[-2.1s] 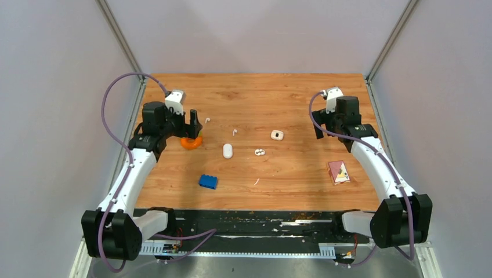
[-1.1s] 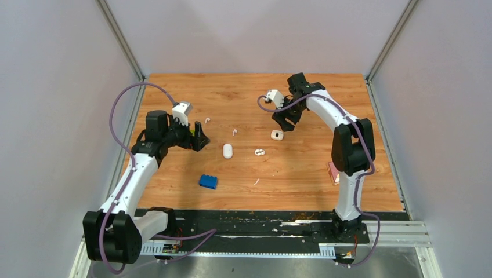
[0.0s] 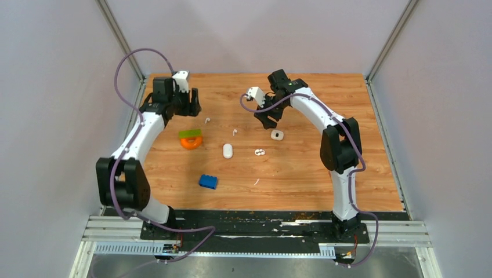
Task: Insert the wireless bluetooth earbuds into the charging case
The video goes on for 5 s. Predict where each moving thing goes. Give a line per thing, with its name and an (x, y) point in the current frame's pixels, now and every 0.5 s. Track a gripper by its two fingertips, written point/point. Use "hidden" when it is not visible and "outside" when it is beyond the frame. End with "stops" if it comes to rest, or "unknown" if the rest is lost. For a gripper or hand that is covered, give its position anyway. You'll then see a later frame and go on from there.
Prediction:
robot's left gripper: (187, 107)/(201, 109) (199, 118)/(211, 119) (209, 121)/(221, 122) (206, 112)/(219, 114) (215, 118)/(225, 119) (227, 130)/(239, 132) (208, 110)/(223, 112) (208, 121)/(221, 123) (211, 121)/(224, 122) (226, 119)/(236, 120) (244, 108)/(250, 111)
robot's right gripper: (266, 128)/(270, 116) (279, 112)/(286, 100) (295, 115)/(305, 104) (298, 116)/(307, 105) (299, 119)/(309, 108) (295, 121)/(304, 111) (279, 137)/(284, 125) (278, 142)/(281, 131) (276, 141)/(278, 133) (269, 121)/(271, 110) (257, 123)/(258, 111)

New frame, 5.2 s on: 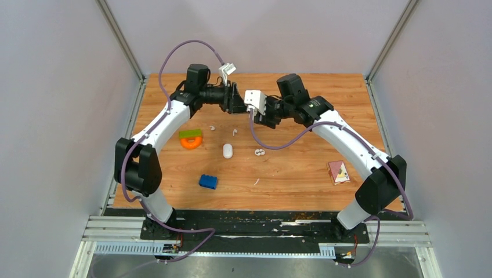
robot's left gripper: (248, 108)/(253, 111) (253, 111)/(255, 113) (254, 113)/(255, 114) (248, 113)/(249, 116) (256, 99)/(256, 101) (256, 97)/(256, 98) stops
robot's right gripper: (256, 122)/(257, 110) (250, 119)/(252, 107) (248, 128)/(252, 104) (266, 116)/(269, 98) (261, 124)/(265, 108) (254, 114)/(259, 90) (250, 112)/(251, 92) (251, 108)/(252, 94) (252, 106)/(253, 93) (251, 101)/(253, 88) (251, 102)/(254, 87)

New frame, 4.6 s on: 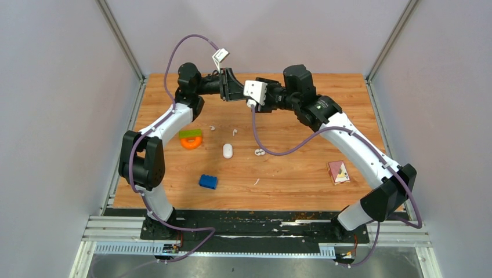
white earbud charging case: hidden hidden (251, 103) (250, 114) (251, 118) stops
robot's left gripper: (254, 95)/(254, 96) (255, 95)/(254, 96) (250, 102)/(251, 105) (254, 121)/(254, 125) (254, 119)/(255, 124) (255, 117)/(256, 125) stops
robot's right gripper: (251, 101)/(253, 88) (251, 105)/(255, 84) (267, 101)/(269, 88) (256, 127)/(255, 116) (257, 124)/(256, 118) stops

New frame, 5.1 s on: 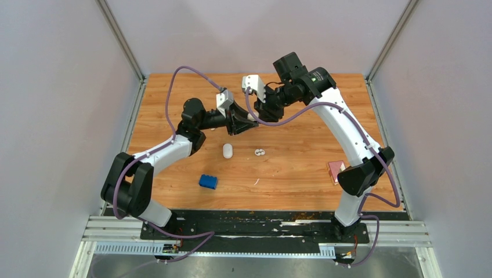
white earbud charging case: (253, 118) (253, 118) (254, 117) (257, 116) (258, 114) (248, 107) (223, 97) (208, 93) (209, 96) (209, 99) (210, 101)
robot's left gripper: (258, 119)/(259, 125) (259, 121)/(260, 125) (260, 121)/(261, 125) (261, 123)/(262, 127) (261, 121)/(262, 125) (250, 112)/(252, 115) (221, 95)/(223, 98) (211, 99)/(214, 102) (211, 102)/(214, 105) (212, 106)/(215, 109) (213, 107)/(215, 110)
robot's right gripper: (259, 121)/(259, 116) (258, 126)/(259, 116) (260, 121)/(263, 112) (261, 116)/(264, 108) (260, 110)/(264, 101) (291, 91)/(297, 84) (266, 112)/(268, 107) (245, 120)/(248, 116) (236, 128)/(238, 122) (237, 128)/(238, 121) (238, 132)/(237, 126)

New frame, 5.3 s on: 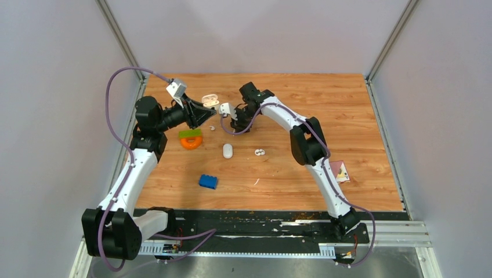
white earbud 2: (234, 132) (234, 133) (234, 136) (234, 137) (233, 137) (235, 141) (241, 145) (239, 128) (233, 115) (229, 109) hidden
robot's right gripper: (236, 134)/(235, 127) (237, 135)/(235, 130) (236, 137)/(235, 132) (236, 139)/(235, 134) (235, 140)/(234, 134) (235, 140)/(234, 137) (242, 146)/(242, 143) (252, 130)/(252, 128) (253, 123)/(253, 120) (233, 117)/(240, 109) (225, 111)/(234, 107)

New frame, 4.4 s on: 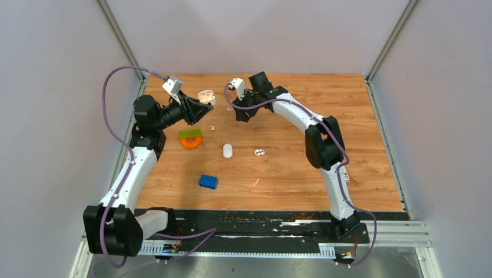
white earbud charging case: (206, 98) (205, 103) stops
robot's left gripper: (209, 104)/(212, 106) (207, 112)/(209, 114) stops
robot's right gripper: (237, 120)/(242, 112) (226, 113)/(235, 108) (225, 106)/(231, 104) (226, 111)/(229, 110) (238, 130)/(241, 129) (231, 107)/(238, 104) (225, 111)/(231, 109) (222, 112)/(225, 110) (223, 113)/(226, 111) (227, 114)/(229, 112) (235, 111)/(235, 111)

